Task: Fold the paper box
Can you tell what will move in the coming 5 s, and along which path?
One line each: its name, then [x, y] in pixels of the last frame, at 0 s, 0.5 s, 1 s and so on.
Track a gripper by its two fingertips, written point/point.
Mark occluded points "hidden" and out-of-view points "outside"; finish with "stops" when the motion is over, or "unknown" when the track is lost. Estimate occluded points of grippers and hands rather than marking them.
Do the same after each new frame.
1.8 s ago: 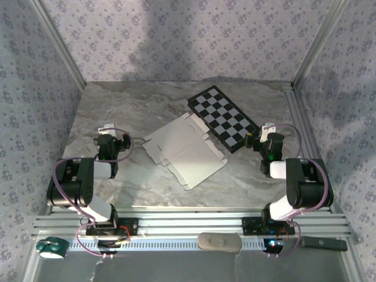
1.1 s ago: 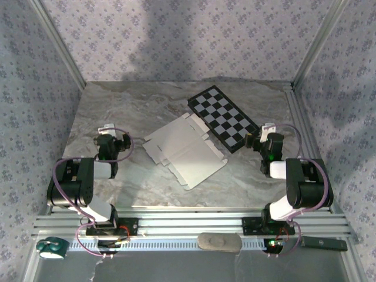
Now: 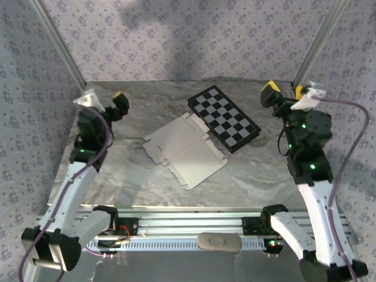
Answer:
white and blue paper box: [185, 150] [185, 150] [185, 150] [185, 149] [184, 149] [181, 152] [182, 160] [184, 165] stops
robot's left gripper: [99, 104]/[120, 95] [137, 139]/[154, 131] [143, 162]/[156, 154] [152, 161]/[159, 156] [152, 154]/[152, 153] [150, 135]/[150, 135] [156, 125]/[156, 126] [139, 155]/[144, 152] [146, 158]/[150, 154] [152, 149]/[156, 146] [154, 147]/[158, 144]
robot's right gripper: [270, 83]/[295, 88] [224, 127]/[240, 129] [203, 149]/[219, 150] [204, 146]/[218, 149] [201, 146]/[216, 149] [192, 118]/[210, 123] [206, 103]/[220, 112] [211, 139]/[225, 145] [202, 139]/[215, 144] [201, 140]/[213, 144] [198, 142]/[211, 146]

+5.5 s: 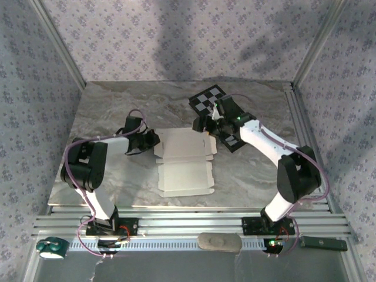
white and blue paper box: [185, 162] [174, 141] [177, 137] [180, 135] [180, 139] [178, 145] [176, 151] [176, 155] [175, 154] stops
robot's left gripper: [159, 141]/[159, 141] [149, 121]/[149, 121] [155, 119]/[156, 119] [160, 113]/[160, 114] [160, 114]/[161, 114] [160, 124]/[160, 124] [142, 129]/[149, 128] [153, 122]/[157, 116] [158, 123]/[160, 117] [162, 121]/[163, 116] [167, 122]/[167, 119]
robot's right gripper: [194, 128]/[207, 133] [184, 109]/[195, 117] [196, 116]/[208, 103] [190, 115]/[195, 98] [185, 113]/[186, 107] [184, 120]/[184, 120] [181, 125]/[181, 125] [184, 123]/[184, 123] stops

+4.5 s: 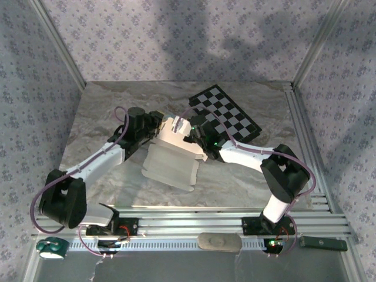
white and blue paper box: [174, 153] [173, 153] [175, 156] [176, 161] [180, 156] [181, 157] [182, 157] [184, 159] [182, 155] [186, 153] [189, 153]
robot's left gripper: [162, 121]/[163, 116] [166, 122]/[167, 119] [152, 135]/[154, 124] [136, 152]/[137, 149] [152, 148]/[156, 145] [154, 146]/[159, 144] [161, 146]/[161, 146] [164, 151]/[169, 150] [143, 146]/[154, 142] [143, 133]/[149, 132] [152, 130]/[160, 132]
robot's right gripper: [185, 123]/[185, 123] [184, 123]/[185, 123] [182, 126]/[182, 125] [180, 130]/[180, 129] [185, 125]/[186, 125] [185, 126]/[185, 126] [185, 126]/[185, 126] [184, 128]/[184, 128] [187, 124]/[187, 124] stops

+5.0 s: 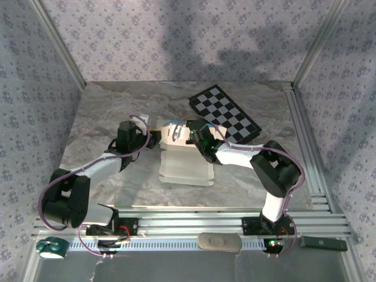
white and blue paper box: [189, 153] [189, 153] [190, 154] [181, 160] [179, 161] [178, 161] [179, 160] [181, 158] [192, 163] [194, 159] [194, 148]
robot's left gripper: [152, 130]/[160, 132] [156, 135]/[163, 137] [166, 138]/[167, 138] [162, 143]/[162, 143] [159, 139]/[160, 140] [158, 141]/[158, 142] [158, 142]/[159, 142] [158, 141]/[158, 141] [153, 140]/[160, 142] [129, 137]/[138, 135] [134, 140]/[139, 137]
robot's right gripper: [187, 123]/[187, 123] [185, 124]/[185, 124] [186, 125]/[186, 124] [181, 131]/[184, 124] [194, 121]/[206, 119] [189, 130]/[191, 141] [184, 127]/[185, 136] [183, 129]/[183, 131] [188, 132]/[188, 132] [190, 130]/[190, 131] [191, 124]/[192, 124]

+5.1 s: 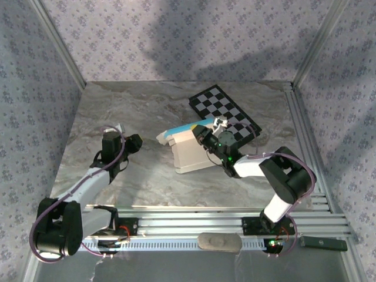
white and blue paper box: [194, 146] [192, 146] [194, 157] [197, 163] [200, 164] [204, 164] [206, 164] stops
robot's left gripper: [134, 140]/[139, 137] [133, 137]/[139, 134] [132, 137]/[138, 133] [131, 135]/[139, 131] [147, 142]/[149, 141] [166, 148]/[169, 148] [170, 149]/[173, 149] [171, 146]/[175, 147] [174, 148]/[177, 150] stops
robot's right gripper: [192, 127]/[192, 127] [194, 139]/[194, 139] [191, 141]/[191, 142] [198, 136]/[198, 136] [204, 136]/[204, 136] stops

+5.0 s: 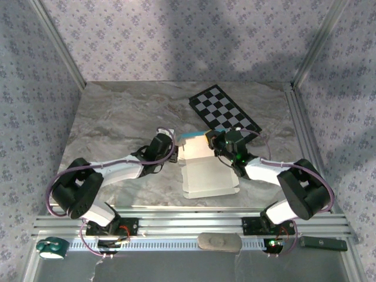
robot's left gripper: [175, 148]/[175, 148] [161, 147]/[169, 147] [169, 149]/[176, 150] [178, 146]/[178, 146] [176, 144]/[176, 144] [177, 144]/[177, 144] [172, 145]/[179, 145] [174, 145]/[180, 145] [171, 149]/[177, 150] [178, 150]/[183, 151] [181, 149]/[182, 150]

